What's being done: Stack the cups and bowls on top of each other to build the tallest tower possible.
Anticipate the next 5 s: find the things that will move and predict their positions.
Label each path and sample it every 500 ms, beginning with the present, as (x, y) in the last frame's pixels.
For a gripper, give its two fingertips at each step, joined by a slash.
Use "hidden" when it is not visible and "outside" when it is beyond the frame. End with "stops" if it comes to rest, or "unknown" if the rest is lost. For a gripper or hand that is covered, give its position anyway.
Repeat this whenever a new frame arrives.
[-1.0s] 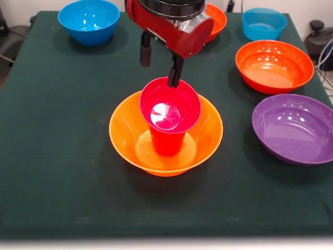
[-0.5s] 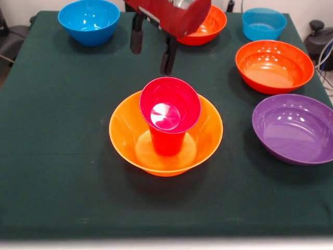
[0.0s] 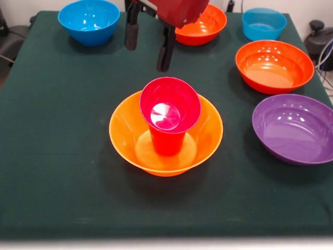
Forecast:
pink plastic cup: (170, 115) (170, 115) (170, 115) (170, 115) (166, 118) (174, 114) (168, 110) (146, 112) (148, 111) (162, 110) (159, 111)
robot gripper: (131, 48)/(162, 70) (124, 82)/(153, 104) (120, 113)/(145, 134) (124, 144)/(148, 164) (135, 155)/(161, 172) (159, 140)/(185, 157) (169, 111)/(195, 130) (172, 91)/(200, 109) (173, 69)/(203, 88) (157, 72)/(186, 92) (151, 91)/(177, 111)

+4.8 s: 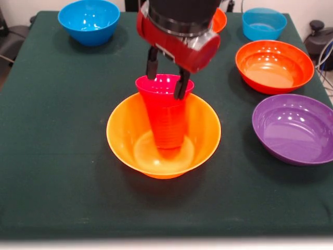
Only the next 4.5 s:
pink plastic cup: (166, 110) (148, 111) (154, 111) (161, 113) (161, 118) (149, 118) hidden (164, 117) hidden (151, 115)
robot gripper: (151, 78)/(178, 98) (151, 110)/(176, 130) (148, 136)/(173, 155) (144, 155)/(170, 174) (142, 157)/(170, 177) (147, 153)/(178, 174) (133, 166)/(164, 189) (124, 180)/(152, 203) (127, 197)/(153, 219) (133, 207)/(156, 229)

